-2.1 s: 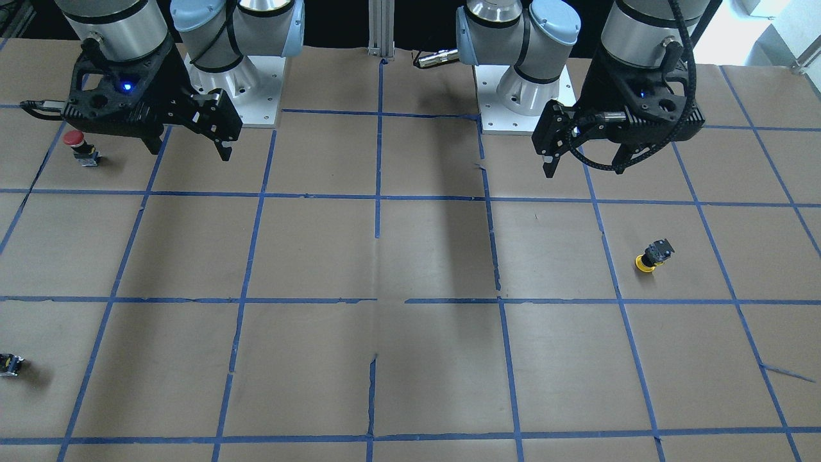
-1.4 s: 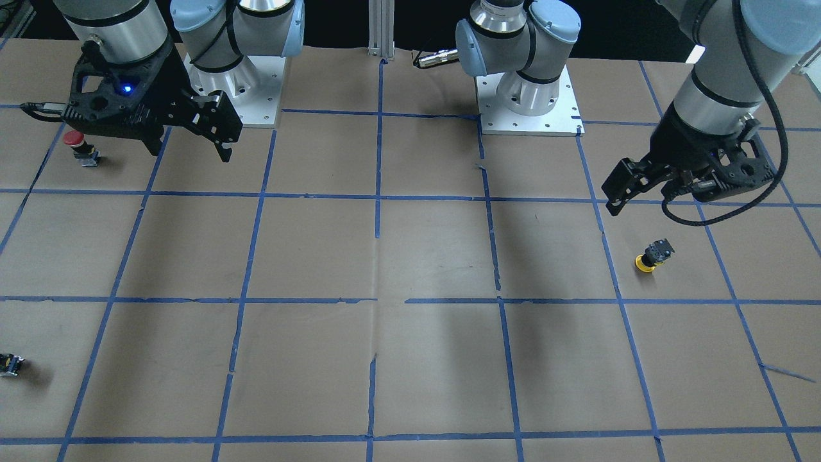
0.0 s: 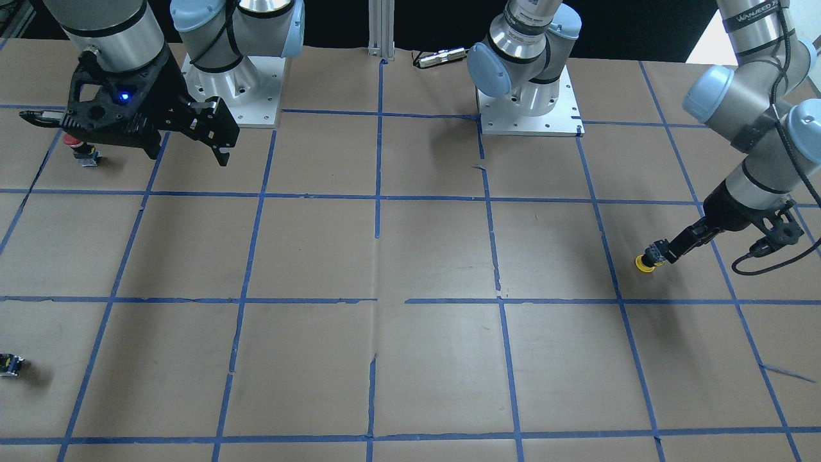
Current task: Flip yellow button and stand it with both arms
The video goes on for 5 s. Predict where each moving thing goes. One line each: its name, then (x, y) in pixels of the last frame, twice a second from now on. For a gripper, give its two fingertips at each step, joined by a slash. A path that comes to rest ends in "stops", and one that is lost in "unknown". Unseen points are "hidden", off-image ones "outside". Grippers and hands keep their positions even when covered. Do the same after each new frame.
yellow push button: (654, 255) (654, 255) (654, 255) (654, 255) (592, 251) (525, 246) (457, 241) (394, 216) (340, 189) (325, 165) (315, 152)
robot's left gripper: (686, 248)/(657, 264) (676, 247)/(648, 262) (660, 243)/(641, 254) (658, 246)/(648, 252) (627, 247)/(621, 256) (528, 242)/(526, 254) (422, 208)/(423, 223) (366, 178)/(367, 195) (348, 159)/(351, 178) (336, 141)/(339, 160) (328, 130)/(330, 149)
robot's right gripper: (226, 171)/(164, 165) (227, 180)/(166, 173) (228, 190)/(167, 183) (227, 192)/(167, 183) (249, 195)/(201, 175) (264, 201)/(235, 172) (270, 193)/(253, 161) (271, 189)/(265, 149) (286, 186)/(282, 144) (296, 186)/(292, 142) (305, 181)/(301, 138)

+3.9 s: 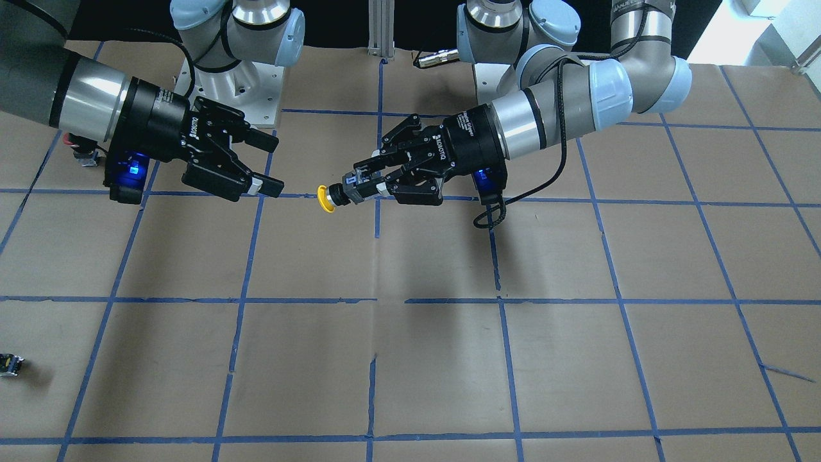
yellow push button: (343, 193) (327, 169) (316, 152) (312, 150) (309, 148) (309, 150) (309, 152) (309, 154) (256, 166) (190, 171) (115, 171)
robot's left gripper: (350, 162)/(353, 181) (337, 143)/(340, 162) (329, 130)/(331, 150) (326, 127)/(328, 147) (325, 126)/(328, 145) (325, 129)/(328, 148) (326, 129)/(329, 150) (333, 112)/(340, 163) (339, 133)/(351, 182) (347, 167)/(354, 207) (356, 194)/(355, 227)
robot's right gripper: (285, 187)/(281, 145) (294, 186)/(291, 142) (303, 182)/(298, 138) (309, 182)/(306, 138) (305, 182)/(302, 142) (308, 176)/(306, 148) (310, 172)/(308, 152) (304, 175)/(303, 155) (244, 194)/(243, 176) (203, 177)/(186, 176) (140, 171)/(116, 184)

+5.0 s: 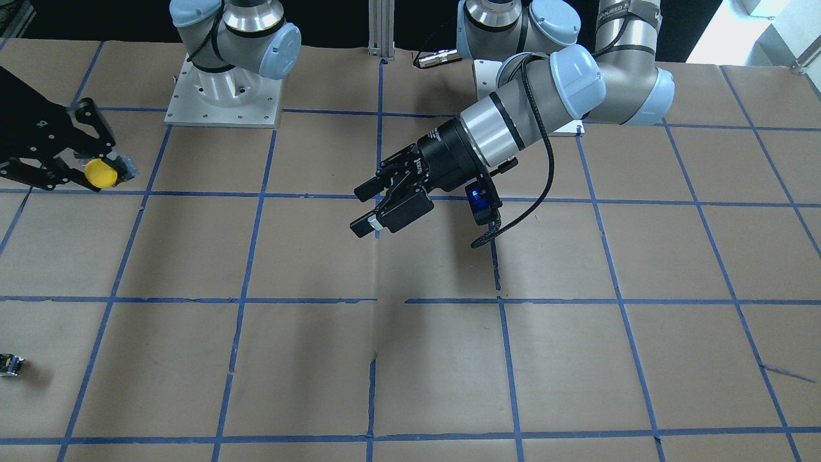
yellow push button: (109, 171) (85, 188) (60, 205) (42, 219) (48, 224) (54, 229) (58, 232) stops
robot's left gripper: (357, 195)/(355, 228) (393, 185)/(375, 214) (449, 164)/(419, 189) (493, 156)/(449, 173) (530, 165)/(478, 168) (578, 156)/(525, 154) (588, 149)/(535, 147) stops
robot's right gripper: (133, 171)/(110, 186) (71, 185)/(50, 204) (58, 191)/(40, 211) (51, 210)/(37, 229) (53, 213)/(40, 232) (64, 219)/(53, 238) (64, 220)/(53, 238) (64, 211)/(45, 241) (48, 195)/(19, 235) (39, 180)/outside (83, 204)/(31, 226)

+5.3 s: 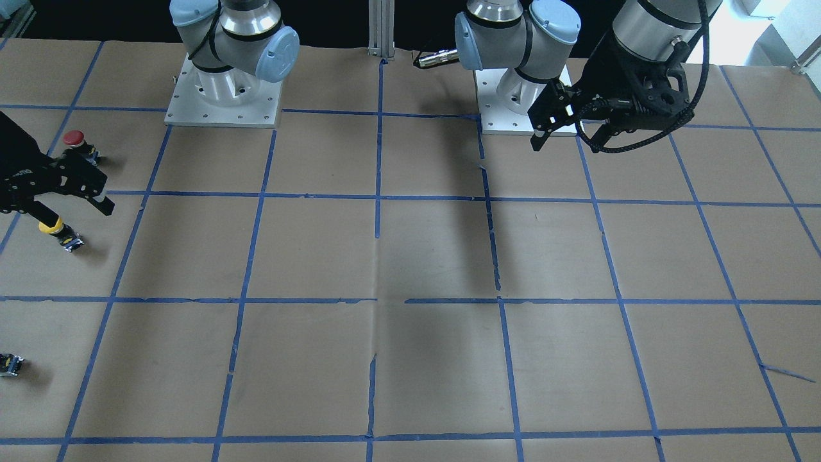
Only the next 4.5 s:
robot's right gripper: (112, 213)/(60, 222) (176, 217)/(122, 208) (234, 187)/(173, 177) (234, 129)/(169, 118) (232, 115)/(170, 103) (209, 127)/(150, 115) (201, 136)/(138, 124) (214, 144)/(150, 136) stops

